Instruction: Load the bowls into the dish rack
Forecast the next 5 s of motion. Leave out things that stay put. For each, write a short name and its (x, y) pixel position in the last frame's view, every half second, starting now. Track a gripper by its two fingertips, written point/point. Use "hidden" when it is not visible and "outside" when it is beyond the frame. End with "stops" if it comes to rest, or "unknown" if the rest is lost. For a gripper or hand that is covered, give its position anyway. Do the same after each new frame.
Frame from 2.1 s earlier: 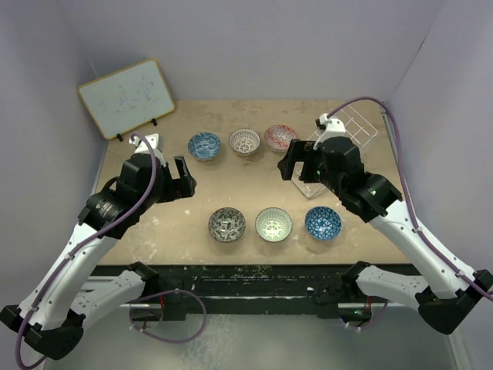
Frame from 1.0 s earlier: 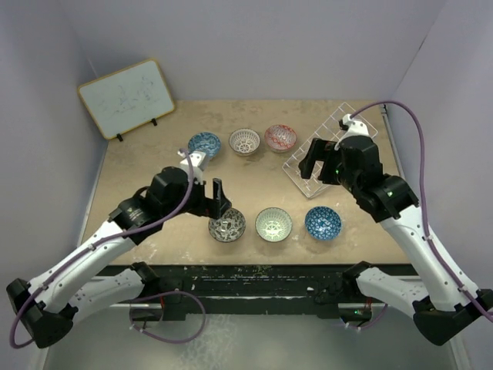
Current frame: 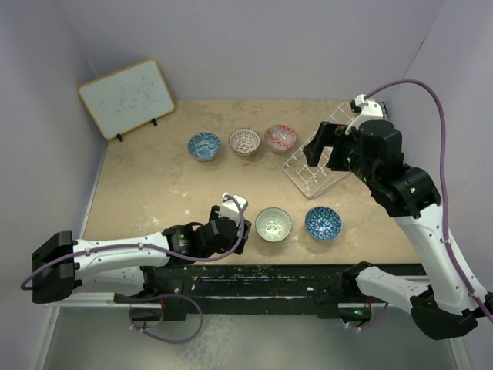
black floral bowl with pink outside: (226, 224) (226, 224) (226, 224) (225, 224) (222, 225) (220, 223) (220, 195) (242, 167) (268, 161) (288, 157) (301, 164)
robot's left gripper: (228, 225)/(247, 235) (236, 228)/(249, 236) (234, 231)/(246, 239) (235, 231)/(242, 235) (236, 232)/(238, 232) (236, 226)/(236, 226) (237, 196)/(237, 196) (255, 164)/(255, 164) (268, 155)/(268, 155) (284, 150)/(284, 150) (299, 156)/(299, 156)
robot's right gripper: (306, 147)/(337, 149) (306, 151)/(336, 153) (307, 153)/(337, 154) (307, 154)/(337, 155) (309, 153)/(339, 155) (315, 155)/(346, 157) (321, 161)/(352, 164) (322, 163)/(352, 166) (325, 164)/(356, 168) (329, 167)/(361, 171) (330, 170)/(362, 174)

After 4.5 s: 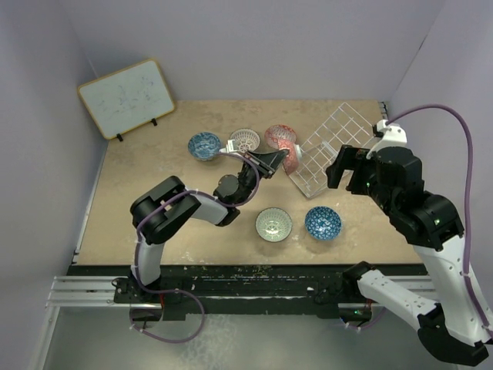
black floral bowl with pink outside: (289, 156) (302, 164) (308, 165) (307, 165) (303, 170) (302, 168) (301, 166) (305, 163) (301, 168) (297, 168) (293, 163)
robot's left gripper: (286, 149)/(286, 149) (300, 157)/(300, 157) (302, 158)/(302, 158) (300, 157)/(300, 157) (296, 161)/(296, 161) (296, 161)/(296, 161) (295, 156)/(295, 156) (299, 155)/(299, 155) (294, 157)/(294, 157) (292, 160)/(292, 160) (288, 151)/(288, 151)
robot's right gripper: (329, 168)/(361, 171) (330, 171)/(363, 174) (333, 176)/(366, 178) (334, 177)/(366, 179) (333, 177)/(366, 179) (332, 176)/(364, 178) (330, 174)/(362, 176) (328, 175)/(360, 176) (328, 175)/(360, 176) (327, 174)/(359, 176) (324, 172)/(356, 174)

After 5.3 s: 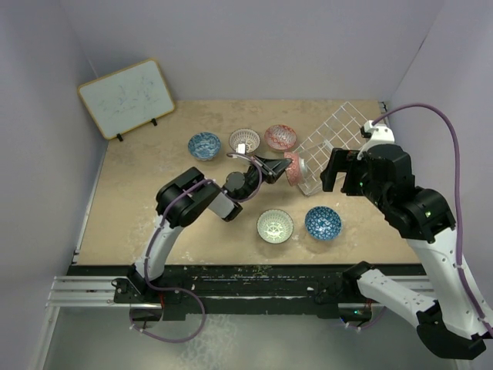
pale green patterned bowl: (275, 226) (275, 226) (275, 226) (275, 226) (276, 226) (276, 227) (277, 227) (277, 227) (283, 228) stops
robot's left gripper: (290, 159)/(290, 159) (294, 164)/(294, 164) (289, 157)/(289, 157) (291, 155)/(291, 155) (291, 159)/(291, 159) (294, 158)/(294, 158) (294, 159)/(294, 159) (294, 161)/(293, 158) (293, 167)/(290, 161) (289, 175)/(285, 165) (280, 179)/(276, 165)
robot's right gripper: (323, 173)/(355, 174) (325, 177)/(357, 178) (325, 179)/(356, 179) (324, 179)/(355, 179) (324, 179)/(355, 180) (323, 179)/(355, 180) (323, 180)/(354, 180) (321, 180)/(352, 181) stops

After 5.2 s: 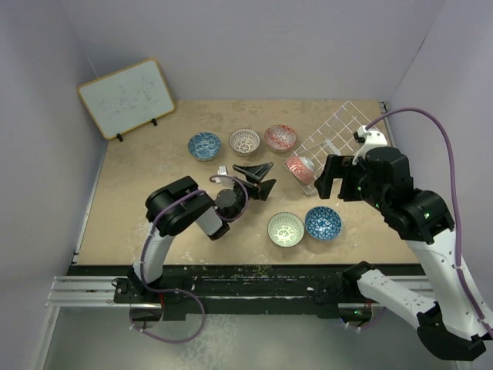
pale green patterned bowl: (286, 229) (286, 229) (286, 229) (286, 229) (286, 229) (286, 229) (285, 229) (284, 228) (280, 217) (283, 183) (291, 172)
robot's left gripper: (273, 177)/(271, 163) (268, 172)/(276, 165) (273, 204)/(291, 215) (290, 231)/(303, 252) (291, 233)/(300, 251) (292, 235)/(298, 247) (291, 236)/(296, 247) (293, 241)/(293, 241) (291, 234)/(291, 234) (296, 181)/(296, 181) (299, 155)/(299, 155)
robot's right gripper: (317, 181)/(347, 180) (323, 170)/(354, 170) (340, 155)/(372, 155) (342, 155)/(375, 155) (343, 155)/(375, 155) (344, 154)/(377, 154) (345, 155)/(379, 155) (349, 157)/(383, 157) (351, 157)/(384, 158) (347, 152)/(381, 153) (349, 144)/(383, 145)

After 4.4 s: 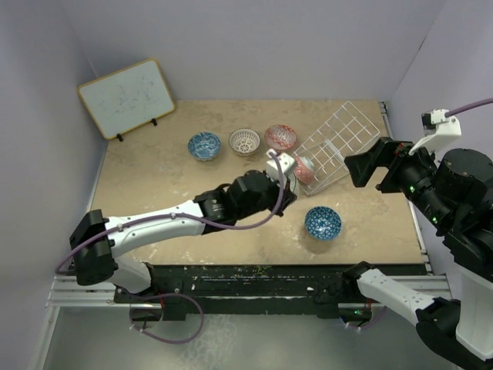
pale green patterned bowl: (281, 187) (289, 175) (297, 164) (304, 150) (310, 142) (314, 147) (314, 152) (313, 156) (311, 159) (307, 162) (305, 163)
robot's left gripper: (295, 195)/(295, 195) (299, 159)/(299, 159) (300, 150)/(300, 150) (298, 136)/(298, 136) (302, 137)/(302, 137) (306, 142)/(306, 142) (307, 145)/(307, 145) (306, 147)/(306, 147) (303, 151)/(303, 151) (298, 154)/(298, 154) (297, 156)/(297, 155)
robot's right gripper: (347, 154)/(381, 155) (348, 144)/(382, 145) (347, 146)/(381, 146) (346, 148)/(380, 147) (346, 154)/(381, 153) (354, 164)/(389, 162) (350, 167)/(385, 165) (349, 168)/(383, 166) (345, 169)/(379, 167) (342, 168)/(376, 166) (341, 169)/(375, 167)

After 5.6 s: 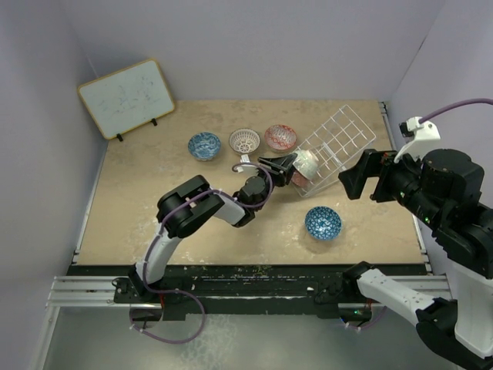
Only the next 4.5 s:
dark blue geometric bowl with red and white outside: (323, 223) (323, 223) (323, 223) (323, 223) (323, 223) (323, 223) (322, 223) (322, 224) (327, 215) (332, 182)
robot's left gripper: (294, 161)/(294, 154) (292, 165)/(292, 152) (282, 167)/(286, 152) (294, 171)/(312, 174) (311, 224)/(325, 247) (322, 223)/(331, 248) (323, 230)/(327, 243) (328, 238)/(328, 238) (335, 239)/(335, 239) (335, 184)/(335, 184)
robot's right gripper: (340, 170)/(374, 168) (340, 172)/(374, 170) (341, 171)/(374, 169) (345, 159)/(378, 158) (349, 143)/(382, 142) (347, 144)/(381, 143) (347, 145)/(380, 144) (347, 146)/(381, 144) (347, 145)/(381, 144) (351, 134)/(386, 133)

